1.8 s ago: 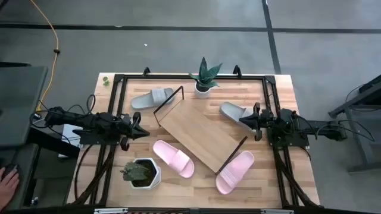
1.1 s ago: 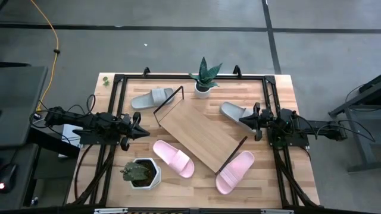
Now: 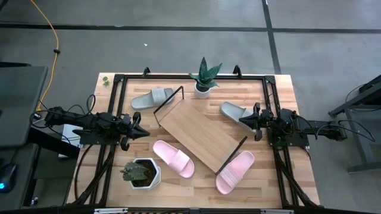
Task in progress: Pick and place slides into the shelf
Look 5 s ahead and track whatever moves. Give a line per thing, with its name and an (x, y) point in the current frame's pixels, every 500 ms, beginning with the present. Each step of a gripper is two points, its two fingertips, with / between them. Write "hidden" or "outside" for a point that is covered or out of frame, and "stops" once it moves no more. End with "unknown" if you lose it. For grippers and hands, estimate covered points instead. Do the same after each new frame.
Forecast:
robot's left gripper: (150, 135)/(150, 135) (150, 135)/(150, 135) (150, 135)/(150, 135) (150, 135)/(150, 135) (150, 132)/(150, 132) (151, 130)/(151, 130) (151, 130)/(151, 130) (151, 130)/(151, 130) (151, 130)/(151, 130) (151, 128)/(151, 128) (147, 113)/(147, 113)
robot's right gripper: (238, 120)/(238, 120) (238, 120)/(238, 120) (238, 120)/(238, 120) (239, 117)/(239, 117) (252, 95)/(252, 95) (256, 89)/(256, 89) (246, 92)/(248, 92) (241, 98)/(244, 99) (248, 105)/(252, 105) (251, 110)/(254, 109) (248, 107)/(252, 106)

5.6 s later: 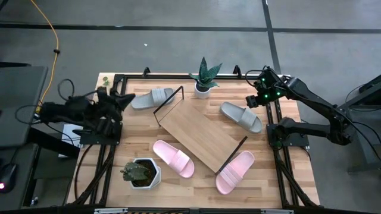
robot's left gripper: (136, 95)/(136, 95) (132, 83)/(132, 83) (135, 79)/(135, 79) (143, 77)/(143, 77) (146, 81)/(146, 81) (143, 87)/(143, 87) (143, 95)/(144, 95) (141, 100)/(146, 97) (146, 99)/(150, 96) (149, 98)/(153, 95) (152, 97)/(156, 95)

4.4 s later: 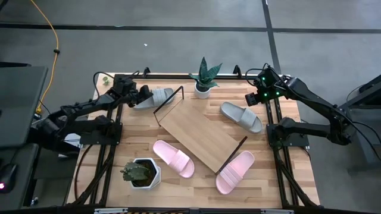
gray slide sandal: (152, 99) (152, 99) (152, 99) (152, 99) (152, 99) (152, 94) (152, 86) (152, 78) (153, 71) (156, 68) (169, 79)
robot's left gripper: (149, 97)/(153, 95) (152, 97)/(156, 94) (154, 97)/(158, 94) (155, 98)/(158, 95) (156, 97)/(158, 96) (158, 97)/(158, 96) (157, 89)/(157, 89) (153, 78)/(153, 78) (152, 67)/(152, 67) (156, 69)/(156, 69) (170, 80)/(170, 80)
robot's right gripper: (247, 102)/(251, 101) (247, 101)/(250, 100) (246, 100)/(249, 99) (246, 100)/(249, 99) (246, 100)/(249, 99) (246, 100)/(249, 99) (246, 99)/(250, 98) (246, 99)/(250, 98) (242, 96)/(245, 95) (230, 89)/(232, 87) (224, 91)/(224, 89)

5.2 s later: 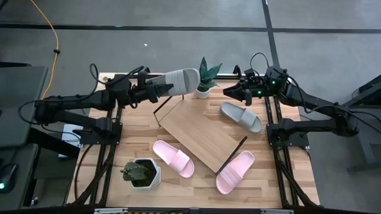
gray slide sandal: (174, 83) (180, 92) (185, 92) (186, 89) (188, 86) (191, 89) (195, 92) (195, 92) (195, 91) (204, 102) (213, 113)
robot's left gripper: (174, 85)/(174, 85) (180, 93)/(180, 93) (184, 94)/(184, 94) (190, 94)/(190, 94) (187, 88)/(187, 88) (192, 94)/(192, 94) (193, 95)/(193, 95) (194, 95)/(194, 96) (193, 95)/(194, 96) (192, 93)/(194, 96) (188, 90)/(190, 93)
robot's right gripper: (223, 93)/(223, 91) (222, 93)/(220, 90) (214, 98)/(212, 95) (211, 96)/(209, 92) (217, 90)/(217, 86) (216, 90)/(216, 86) (213, 92)/(213, 88) (212, 91)/(212, 89) (213, 87)/(213, 87) (234, 83)/(234, 83) (231, 100)/(231, 100)

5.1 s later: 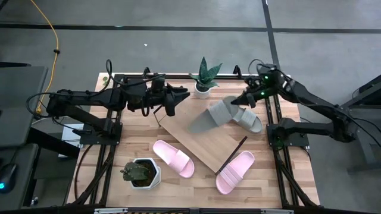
gray slide sandal: (214, 115) (219, 128) (220, 135) (222, 139) (222, 143) (220, 146) (221, 147) stops
robot's right gripper: (231, 104)/(231, 104) (232, 113)/(232, 113) (231, 119)/(231, 119) (236, 124)/(236, 124) (235, 129)/(235, 129) (233, 131)/(233, 131) stops

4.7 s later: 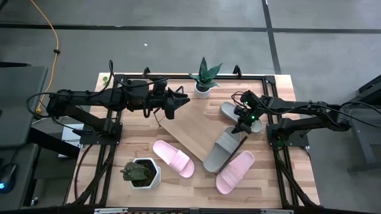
robot's right gripper: (233, 133)/(233, 133) (233, 132)/(233, 132) (234, 133)/(234, 133) (234, 133)/(234, 133) (234, 133)/(234, 131) (232, 132)/(233, 129) (233, 132)/(234, 130) (233, 131)/(234, 128) (232, 130)/(233, 127) (228, 126)/(230, 122) (227, 120)/(229, 118)

